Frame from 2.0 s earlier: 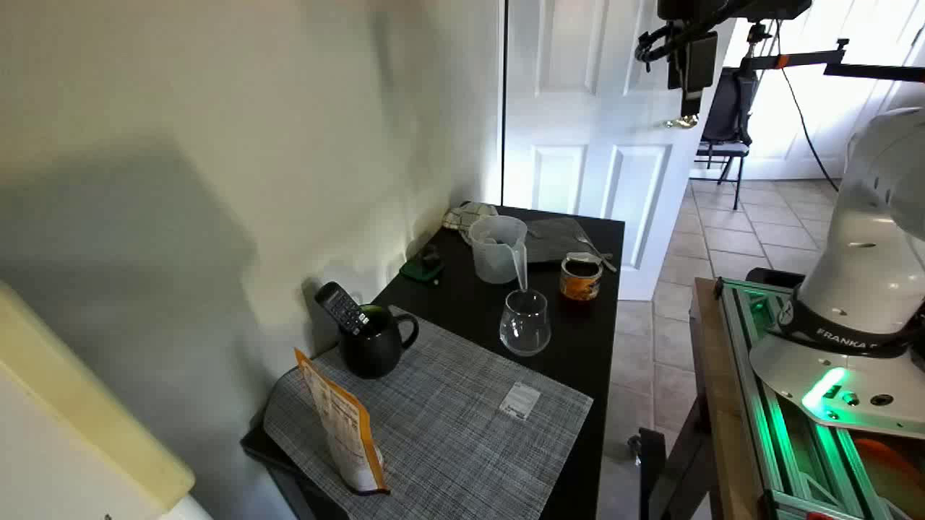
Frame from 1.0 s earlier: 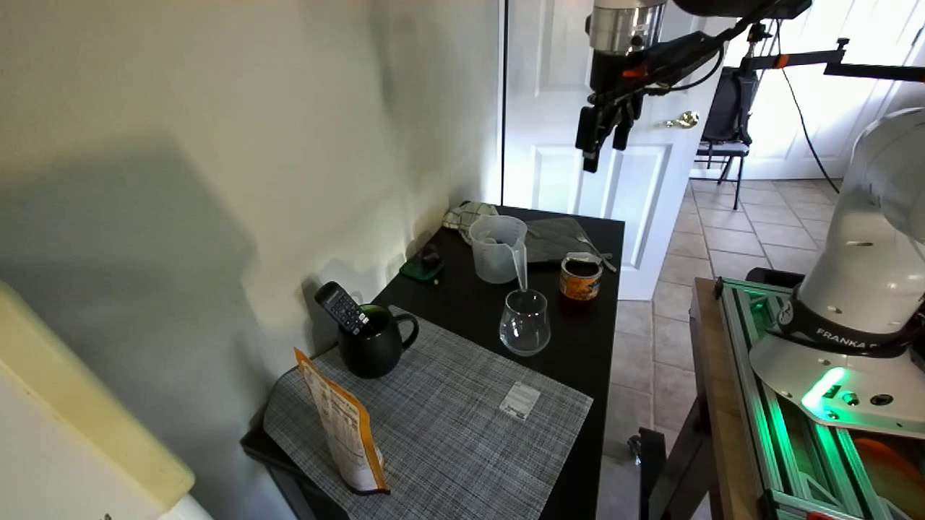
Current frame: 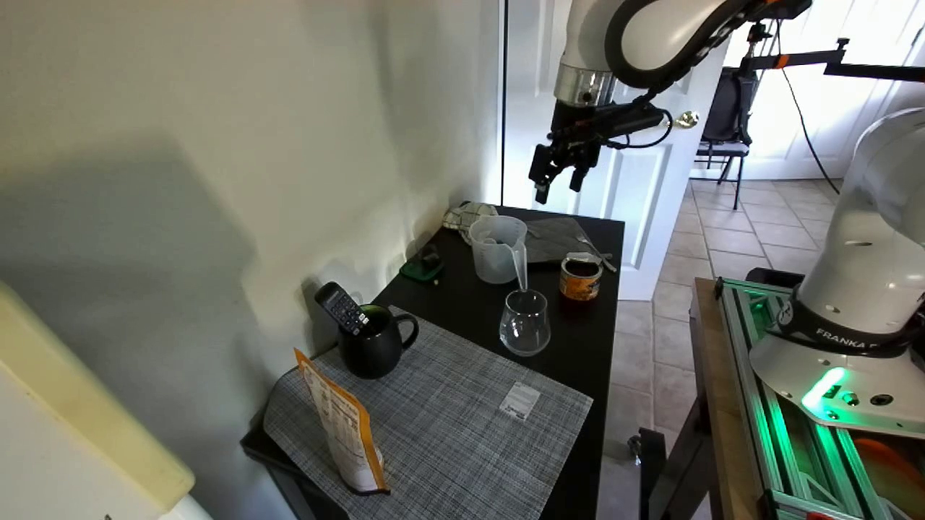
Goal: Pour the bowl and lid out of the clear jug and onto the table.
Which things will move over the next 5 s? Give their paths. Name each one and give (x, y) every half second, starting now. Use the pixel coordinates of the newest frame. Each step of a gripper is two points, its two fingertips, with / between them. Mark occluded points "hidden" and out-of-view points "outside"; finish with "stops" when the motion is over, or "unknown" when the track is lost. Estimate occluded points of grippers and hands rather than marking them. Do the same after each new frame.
clear plastic measuring jug: (500, 250) (500, 250) (500, 250) (500, 250) (500, 250) (500, 250) (500, 250) (497, 249) (504, 238) (522, 220) (522, 230)
small clear plastic bowl: (496, 251) (496, 251) (496, 251) (496, 251) (496, 251) (496, 251) (496, 251) (493, 251) (501, 242) (519, 226) (519, 235)
round green lid: hidden hidden hidden hidden hidden hidden hidden (496, 260) (507, 249) (526, 232) (528, 238)
gripper: (574, 191)/(543, 203) (547, 218)/(520, 227) (537, 245)/(510, 253) (534, 251)/(507, 259) (528, 247)/(502, 256) (523, 253)/(499, 262) (523, 255)/(503, 263) (517, 255)/(509, 259) (527, 242)/(527, 242) (549, 213)/(549, 213) (549, 220)/(549, 220)

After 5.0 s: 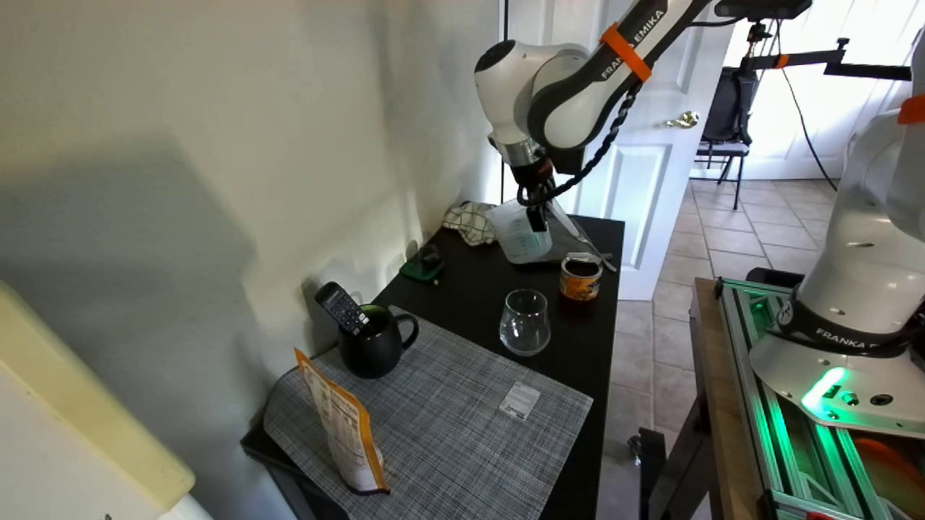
clear plastic measuring jug: (522, 230) (522, 227) (493, 225) (466, 228) (439, 221) (441, 211) (443, 202) (449, 197) (461, 199) (482, 208) (502, 218)
small clear plastic bowl: (519, 235) (518, 233) (488, 234) (459, 235) (431, 228) (434, 258) (437, 287) (441, 293) stops
round green lid: (528, 238) (526, 236) (496, 237) (466, 239) (439, 233) hidden hidden (502, 287) (514, 287) stops
gripper: (549, 220)/(549, 220) (548, 223)/(548, 223) (517, 228)/(517, 228) (489, 230)/(489, 230) (463, 222)/(463, 222) (465, 207)/(465, 207) (485, 196)/(485, 196) (489, 198)/(489, 198) (499, 201)/(499, 201) (513, 207)/(513, 207) (529, 218)/(529, 218)

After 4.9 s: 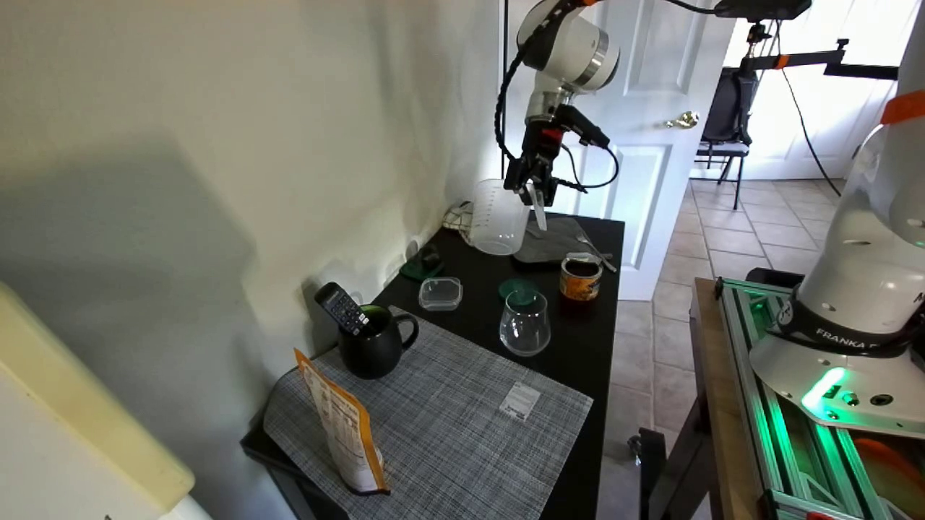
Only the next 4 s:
clear plastic measuring jug: (500, 217) (507, 222) (515, 222) (518, 218) (510, 223) (503, 228) (495, 229) (488, 235) (487, 236)
gripper: (526, 216)/(526, 216) (528, 218)/(528, 218) (533, 224)/(533, 224) (536, 219)/(536, 219) (525, 228)/(525, 228) (521, 238)/(521, 238) (511, 240)/(511, 240) (501, 249)/(500, 249) (511, 241)/(493, 250)

